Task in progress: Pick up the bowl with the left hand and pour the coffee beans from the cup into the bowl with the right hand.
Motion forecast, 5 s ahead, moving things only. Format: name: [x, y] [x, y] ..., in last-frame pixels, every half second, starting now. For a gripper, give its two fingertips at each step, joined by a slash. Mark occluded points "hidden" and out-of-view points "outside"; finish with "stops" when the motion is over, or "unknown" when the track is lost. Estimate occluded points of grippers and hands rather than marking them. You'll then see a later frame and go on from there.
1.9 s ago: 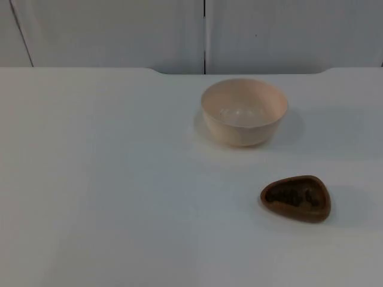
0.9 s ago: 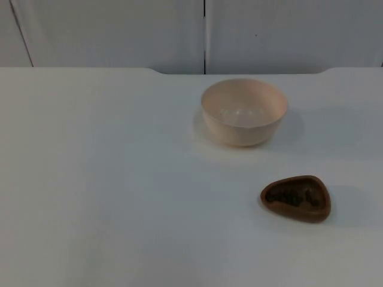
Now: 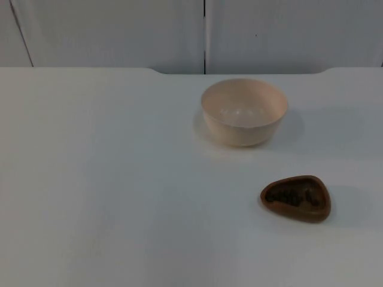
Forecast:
robot's left gripper: outside outside outside outside outside outside [175, 1]/[233, 3] [173, 66]/[225, 71] [184, 65]/[236, 70] [188, 65]/[239, 69] [191, 59]/[242, 64]

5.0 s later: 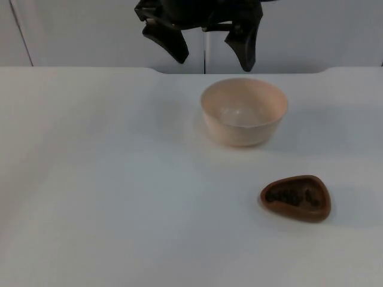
pale pink bowl: [244, 112] [244, 112] [244, 112] [244, 112] [244, 112] [244, 112] [243, 112] [242, 105] [244, 65] [257, 36] [236, 75]
robot's left gripper: [191, 59]/[242, 64] [180, 57]/[233, 60] [178, 91]/[226, 89] [166, 109]/[212, 104] [180, 108]/[223, 99] [188, 106]/[216, 100] [201, 103]/[203, 103] [200, 100]/[201, 100] [198, 42]/[199, 42] [209, 14]/[210, 14] [186, 56]/[187, 56]

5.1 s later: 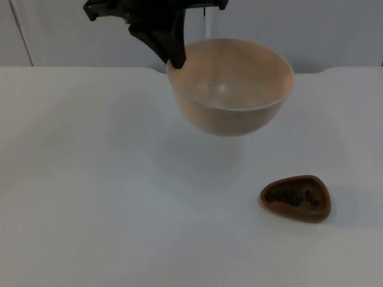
pale pink bowl: [230, 87] [199, 140] [178, 183] [174, 182] [170, 182] [172, 181] [176, 180] [178, 180] stops
robot's left gripper: [178, 61]/[179, 61] [139, 114]/[140, 114] [122, 175]/[123, 175] [122, 175]/[123, 175] [110, 167]/[111, 167] [114, 166]/[115, 166] [116, 166]/[117, 166] [119, 166]/[120, 166] stops
robot's right gripper: outside outside outside outside outside outside outside outside outside outside [362, 75]/outside

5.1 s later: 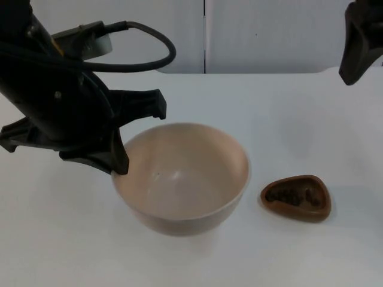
brown wooden cup: [296, 199] [296, 199] [296, 199] [296, 199] [296, 199] [296, 199] [296, 199] [296, 199] [297, 197] [297, 196] [302, 165]
coffee beans: [291, 197] [291, 197] [291, 197] [291, 197] [291, 197] [291, 197] [291, 197] [291, 197] [291, 196] [290, 194] [293, 167]
robot's right gripper: [360, 74]/outside [359, 81]/outside [362, 107]/outside [341, 161]/outside [324, 179]/[381, 176] [317, 171]/[372, 170] [314, 191]/[362, 189] [312, 202]/[355, 199] [319, 201]/[341, 200] [322, 197]/[331, 197] [328, 164]/[337, 164]

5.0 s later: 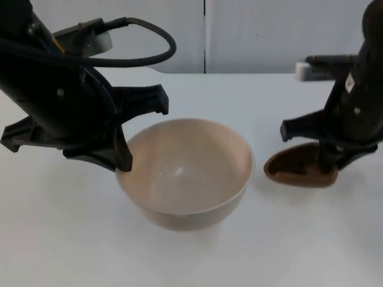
brown wooden cup: [302, 165] [326, 87] [317, 51] [300, 25] [283, 0] [266, 2] [249, 5] [238, 7] [231, 5] [231, 9] [232, 12]
coffee beans: [293, 167] [315, 91] hidden hidden hidden hidden hidden [220, 23] [215, 25] [210, 55] [202, 116]
robot's right gripper: [328, 164]/[337, 164] [354, 96]/[364, 95] [362, 42]/[372, 40] [345, 49]/[355, 47] outside [275, 0]/outside outside outside outside outside outside

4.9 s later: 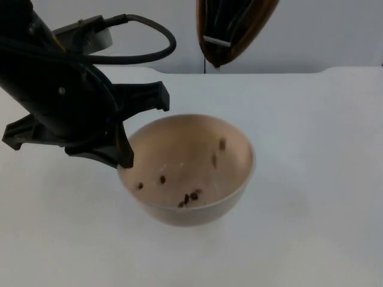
pale pink bowl: [186, 170] [186, 170] [186, 170] [186, 170] [186, 170] [186, 170] [186, 170] [186, 170] [188, 168] [183, 161] [144, 142]
brown wooden cup: [236, 15] [215, 0] [208, 0] [206, 0] [205, 0] [210, 0] [236, 0] [279, 17] [281, 22] [284, 27] [302, 58]
coffee beans: [208, 96] [181, 195] [184, 197] [184, 195] [185, 194] [185, 194] [185, 194] [186, 194] [188, 193] [183, 185] [146, 165]
robot's left gripper: [126, 161]/[127, 161] [126, 161]/[127, 161] [126, 161]/[127, 161] [126, 161]/[127, 161] [126, 161]/[127, 161] [126, 161]/[127, 161] [126, 161]/[127, 161] [126, 161]/[127, 161] [131, 162]/[132, 161] [127, 157]/[128, 156] [91, 139]/[92, 139]
robot's right gripper: outside outside outside outside outside outside outside outside [306, 10]/[315, 7] [305, 10]/[314, 7] [328, 48]/[336, 46]

